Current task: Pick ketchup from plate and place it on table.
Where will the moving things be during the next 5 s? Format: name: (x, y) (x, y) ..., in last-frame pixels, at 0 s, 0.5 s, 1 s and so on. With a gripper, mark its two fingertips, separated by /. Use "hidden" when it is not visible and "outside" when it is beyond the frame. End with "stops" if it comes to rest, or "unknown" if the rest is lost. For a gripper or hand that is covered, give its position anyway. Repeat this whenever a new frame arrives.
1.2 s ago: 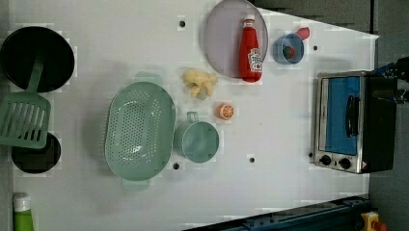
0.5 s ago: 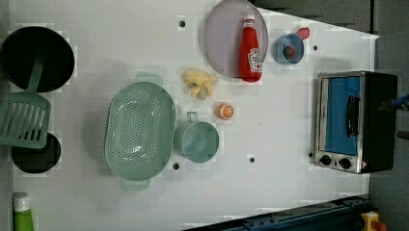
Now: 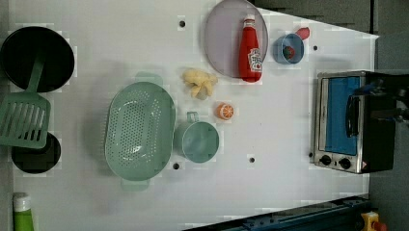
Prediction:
red ketchup bottle: (251, 50) (251, 50) (251, 50) (251, 50) (251, 50) (250, 49) (251, 48) (261, 45) (307, 50) (320, 78) (322, 104)
black robot gripper: (353, 93)/(371, 115) (314, 83)/(334, 100) (286, 74)/(307, 86) (267, 65)/(289, 74) (248, 57)/(270, 63) (238, 60)/(258, 66) (235, 61)/(253, 67) (245, 58)/(263, 65) (289, 64)/(310, 71) (301, 90)/(323, 98) (305, 113)/(327, 122)

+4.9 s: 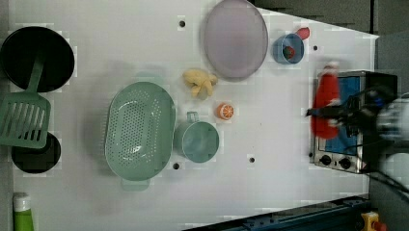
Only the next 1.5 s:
red ketchup bottle: (327, 103) (307, 109) (287, 114) (267, 120)
black robot gripper: (306, 113)/(328, 122) (301, 111)/(323, 122) (297, 110)/(317, 123) (292, 109)/(312, 123)

